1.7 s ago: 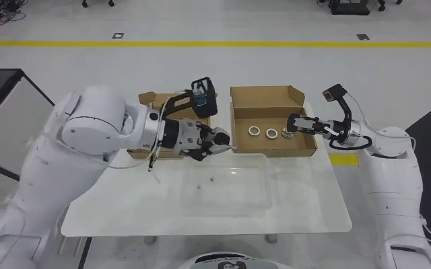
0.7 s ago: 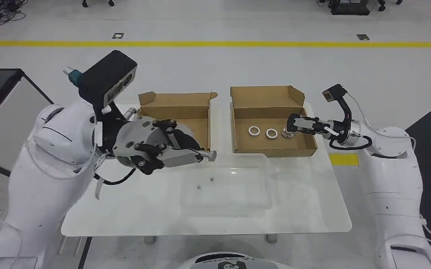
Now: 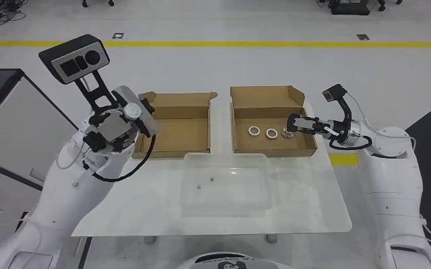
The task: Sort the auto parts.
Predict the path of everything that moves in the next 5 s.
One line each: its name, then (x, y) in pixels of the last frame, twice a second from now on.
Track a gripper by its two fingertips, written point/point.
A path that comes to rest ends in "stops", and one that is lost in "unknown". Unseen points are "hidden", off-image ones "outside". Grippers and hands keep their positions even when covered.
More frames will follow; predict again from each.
silver hex-head bolt: (133, 111) (155, 111) (164, 113) (152, 111) (146, 108) (149, 109) (168, 98) (187, 88) (197, 85) (193, 94) (190, 103)
robot's left gripper: (137, 113)/(136, 115) (137, 107)/(136, 108) (173, 117)/(172, 118) (126, 113)/(125, 114) (164, 112)/(163, 113) (150, 112)/(149, 113) (145, 111)/(144, 112) (177, 93)/(176, 93) (197, 87)/(197, 87) (195, 92)/(195, 92) (184, 103)/(185, 104)

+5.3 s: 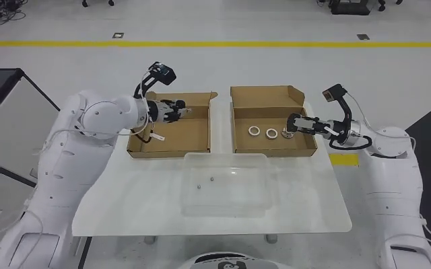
silver hex-head bolt: (189, 110) (191, 119) (192, 123) (192, 123) (192, 123) hidden hidden hidden hidden hidden (192, 138)
robot's left gripper: (185, 111)/(186, 111) (188, 119)/(189, 120) (189, 123)/(190, 123) (189, 123)/(190, 123) (189, 123)/(190, 123) (186, 126)/(186, 126) (188, 128)/(189, 128) (189, 130)/(189, 130) (190, 135)/(190, 135) (189, 137)/(193, 138) (173, 125)/(202, 134)

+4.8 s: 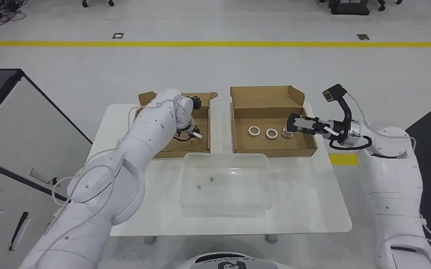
robot's left gripper: (178, 131)/(201, 139) (173, 118)/(203, 127) (175, 125)/(206, 139) (180, 136)/(208, 160) (187, 142)/(211, 172) (201, 146)/(216, 185) (213, 158)/(219, 197) (210, 160)/(214, 192) (209, 166)/(210, 185) (210, 170)/(212, 186) (212, 173)/(212, 185)

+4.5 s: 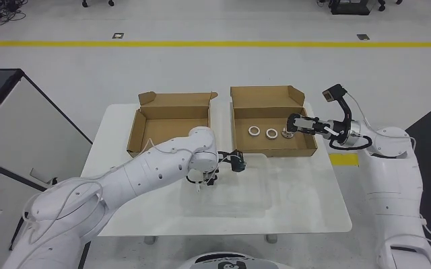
silver socket-head screw: hidden hidden hidden hidden hidden hidden (233, 159) (212, 153) (191, 146) (166, 124) (141, 99)
robot's left gripper: (210, 170)/(212, 186) (212, 173)/(212, 185) (211, 175)/(212, 184) (214, 175)/(214, 176) (221, 175)/(221, 176) (225, 171)/(225, 172) (234, 162)/(234, 163) (224, 152)/(224, 153) (197, 147)/(196, 148) (151, 115)/(150, 116) (134, 93)/(133, 94)

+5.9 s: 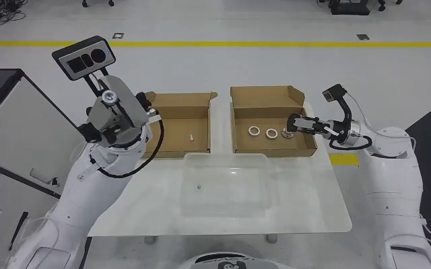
silver socket-head screw: (109, 98) (154, 106) (123, 106) (154, 108) (137, 110) (131, 110) (154, 110) (182, 111) (211, 112) (193, 117) (183, 122)
robot's left gripper: (118, 100)/(116, 101) (157, 107)/(156, 108) (118, 107)/(116, 108) (162, 108)/(161, 109) (136, 111)/(135, 112) (136, 112)/(135, 113) (191, 85)/(191, 86) (211, 90)/(211, 90) (209, 113)/(209, 113) (191, 117)/(192, 117) (182, 122)/(182, 122)

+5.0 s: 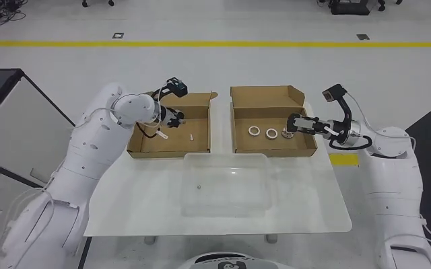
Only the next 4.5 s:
silver socket-head screw: (183, 122) (183, 124) (181, 129) hidden (181, 140) (181, 140) (181, 140) hidden hidden (181, 140)
robot's left gripper: (182, 122)/(182, 122) (181, 125)/(182, 125) (180, 132)/(180, 133) (178, 135)/(179, 136) (174, 136)/(183, 141) (165, 124)/(191, 136) (171, 108)/(193, 126) (181, 119)/(200, 146) (193, 143)/(204, 179) (193, 148)/(202, 185)

